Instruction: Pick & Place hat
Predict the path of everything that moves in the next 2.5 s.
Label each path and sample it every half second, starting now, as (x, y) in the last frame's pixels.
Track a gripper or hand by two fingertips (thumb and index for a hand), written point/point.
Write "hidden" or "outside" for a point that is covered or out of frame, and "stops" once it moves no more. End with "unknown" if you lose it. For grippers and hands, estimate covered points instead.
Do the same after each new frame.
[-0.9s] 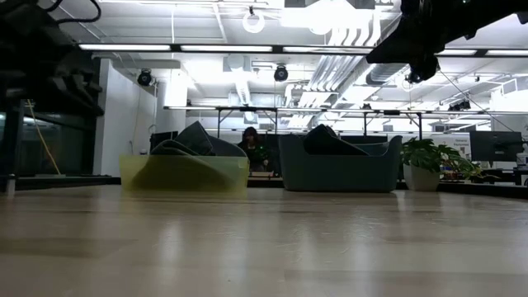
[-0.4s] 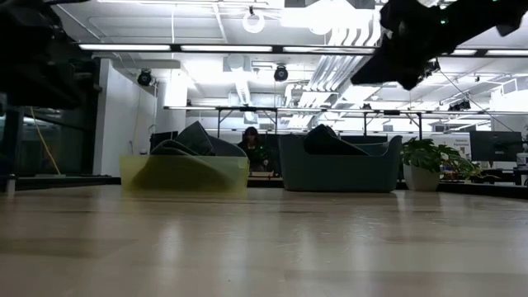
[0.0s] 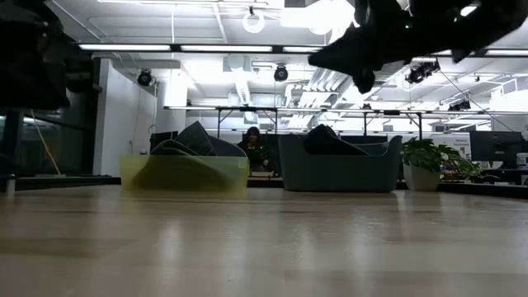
left black robot hand: (74, 78)/(68, 104) (100, 88)/(79, 147) (100, 89)/(97, 149) (100, 89)/(97, 149) (100, 89)/(90, 150) (100, 88)/(80, 151)
right black robot hand: (364, 92)/(309, 60) (408, 116)/(361, 66) (432, 114)/(392, 67) (446, 136)/(414, 100) (451, 144)/(422, 114) (451, 144)/(422, 114)
robot's left gripper: (66, 97)/(55, 98) (82, 141)/(73, 144) (93, 150)/(87, 154) (93, 150)/(86, 154) (85, 149)/(77, 153) (81, 147)/(73, 151)
robot's right gripper: (309, 61)/(309, 61) (357, 63)/(357, 63) (391, 63)/(391, 63) (423, 109)/(423, 109) (424, 114)/(424, 114) (424, 114)/(424, 114)

